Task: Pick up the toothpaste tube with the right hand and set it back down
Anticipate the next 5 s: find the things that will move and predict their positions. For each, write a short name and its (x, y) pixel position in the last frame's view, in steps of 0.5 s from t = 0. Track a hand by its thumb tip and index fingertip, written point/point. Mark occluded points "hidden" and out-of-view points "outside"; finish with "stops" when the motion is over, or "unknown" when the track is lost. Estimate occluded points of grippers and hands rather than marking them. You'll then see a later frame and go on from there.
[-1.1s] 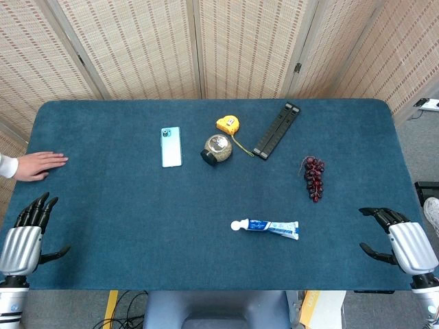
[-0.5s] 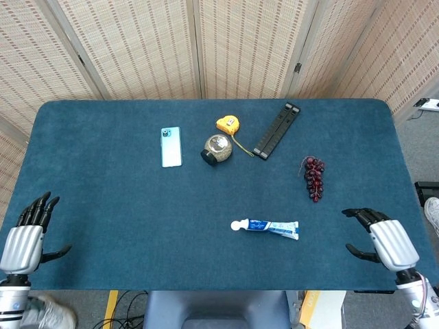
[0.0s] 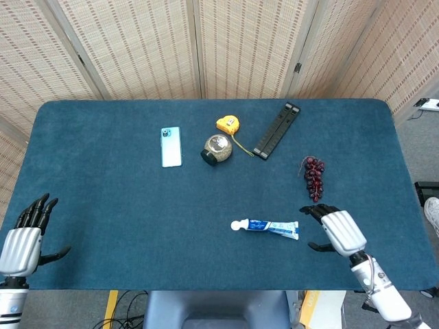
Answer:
blue and white toothpaste tube: (268, 228) (268, 228) (268, 228) (267, 226) (263, 222) (246, 219) (223, 216) (211, 215) (204, 217) stops
left robot hand: (71, 247)/(58, 199) (68, 249)/(55, 201) (66, 250)/(52, 202) (66, 249)/(52, 201) (74, 239)/(62, 190) (102, 221)/(97, 172) (138, 214)/(142, 165) (159, 217)/(166, 167) (174, 221)/(183, 170) (176, 219)/(184, 169) (178, 219)/(173, 160)
right robot hand: (308, 244)/(299, 210) (279, 240)/(268, 208) (268, 234)/(261, 212) (264, 232)/(259, 216) (259, 228)/(256, 215) (244, 224)/(241, 211) (222, 221)/(219, 207) (210, 220)/(208, 207) (204, 223)/(201, 210) stops

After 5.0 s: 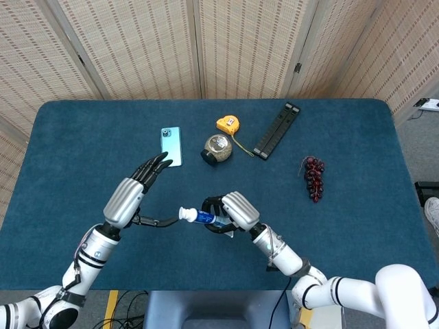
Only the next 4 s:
blue and white toothpaste tube: (206, 219) (188, 223) (182, 222) (180, 223) (181, 223) (188, 222) (217, 216) (231, 210) (231, 210)
left robot hand: (178, 219)/(173, 160) (175, 220)/(185, 167) (182, 226)/(195, 174) (189, 232)/(202, 180) (189, 231)/(201, 180) (185, 227)/(195, 177) (165, 216)/(171, 169) (145, 210)/(143, 166) (125, 213)/(112, 165)
right robot hand: (205, 225)/(203, 210) (186, 229)/(183, 214) (181, 230)/(177, 213) (183, 233)/(175, 214) (183, 232)/(176, 214) (186, 228)/(184, 213) (216, 221)/(209, 205) (250, 214)/(233, 182) (292, 197)/(281, 161)

